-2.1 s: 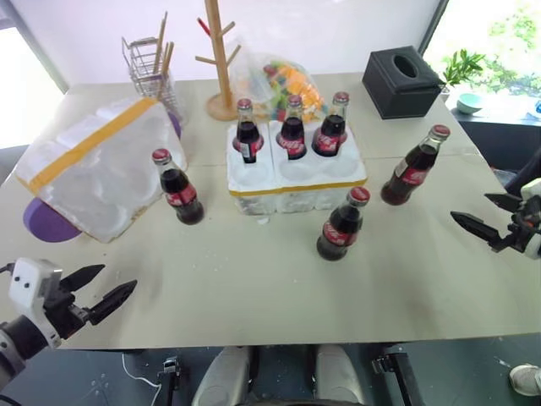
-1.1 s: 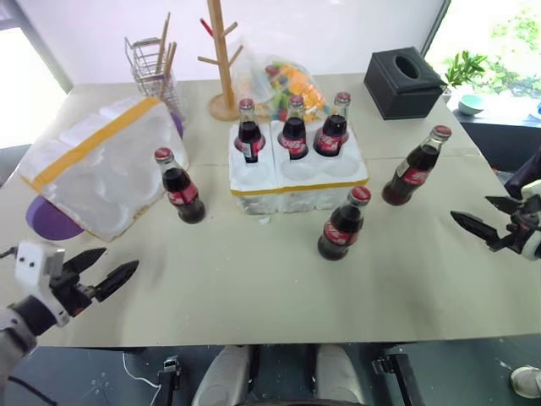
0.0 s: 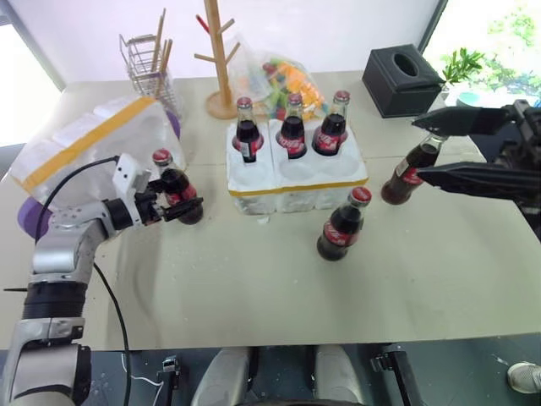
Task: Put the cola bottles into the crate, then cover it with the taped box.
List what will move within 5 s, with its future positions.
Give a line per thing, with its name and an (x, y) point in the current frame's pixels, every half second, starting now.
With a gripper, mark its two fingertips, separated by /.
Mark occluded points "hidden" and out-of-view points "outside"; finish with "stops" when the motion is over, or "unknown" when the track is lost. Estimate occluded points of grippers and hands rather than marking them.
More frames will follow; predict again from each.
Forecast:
glass cola bottle: (179, 189) (184, 145) (210, 135) (245, 155) (249, 158) (248, 158) (244, 158) (240, 158) (238, 158) stops
glass cola bottle: (341, 227) (344, 226) (345, 225) (344, 223) (343, 222) (338, 220) (337, 210) (325, 163) (294, 131) (286, 151) (283, 151)
glass cola bottle: (413, 168) (416, 168) (415, 167) (414, 166) (412, 166) (407, 165) (404, 164) (402, 161) (401, 160) (399, 160) (394, 159)
white foam box with yellow tape: (97, 168) (100, 167) (101, 165) (100, 165) (99, 165) (99, 167) (95, 167) (90, 168) (86, 170) stops
left gripper: (176, 181)/(203, 200) (188, 140)/(212, 158) (218, 130)/(237, 152) (253, 147)/(266, 172) (229, 143)/(239, 174) (229, 193)/(229, 234) (232, 191)/(234, 231) (228, 182)/(235, 221) (225, 172)/(236, 212) (231, 173)/(241, 213) (248, 169)/(256, 209)
right gripper: (411, 123)/(416, 173) (405, 124)/(405, 173) (403, 138)/(395, 181) (402, 156)/(385, 192) (406, 190)/(385, 219) (359, 224)/(337, 249) (339, 202)/(318, 226) (325, 160)/(304, 175) (297, 129)/(276, 140) (328, 150)/(301, 166) (416, 168)/(380, 178)

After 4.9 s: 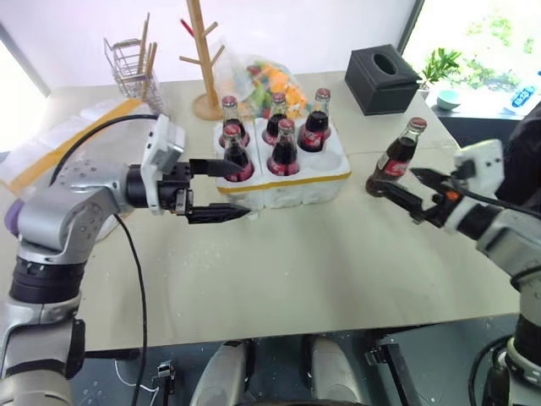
glass cola bottle: (395, 160) (394, 154) (399, 143) (392, 113) (354, 130) (324, 149) (316, 149) (319, 148) (322, 146) stops
white foam box with yellow tape: (85, 171) (82, 172) (81, 171) (79, 172) (81, 171) (81, 172) (77, 174) (77, 174) (79, 172) (82, 170) (91, 71)
left gripper: (242, 169)/(251, 210) (253, 168)/(260, 209) (246, 167)/(254, 208) (241, 167)/(250, 207) (238, 167)/(248, 206) (223, 166)/(234, 205) (167, 164)/(184, 205) outside outside (19, 216)/(30, 232) (24, 113)/(32, 123)
right gripper: (409, 169)/(372, 182) (418, 160)/(385, 167) (403, 143)/(374, 150) (383, 116)/(356, 125) (347, 135)/(324, 145) (341, 128)/(313, 148) (389, 86)/(363, 117) (361, 103)/(350, 146) (351, 113)/(341, 154) (361, 113)/(348, 156) (376, 126)/(359, 164)

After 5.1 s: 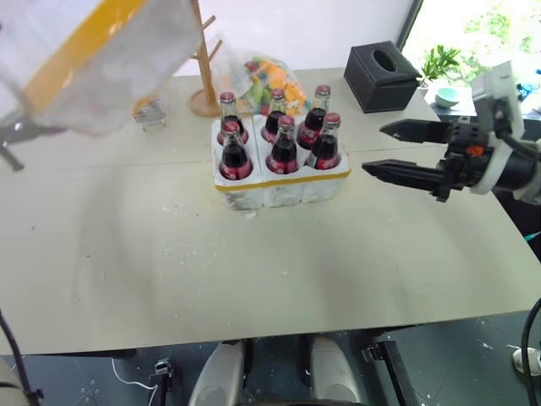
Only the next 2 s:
white foam box with yellow tape: (93, 47) (190, 60) (285, 105) (282, 127) (277, 129)
left gripper: (25, 87)/(32, 96) (106, 78)/(111, 86) (194, 105)/(197, 113) (194, 125)/(195, 135) (112, 134)/(136, 164)
right gripper: (380, 129)/(362, 166) (384, 130)/(362, 163) (386, 130)/(361, 159) (385, 135)/(361, 163) (401, 161)/(378, 188)

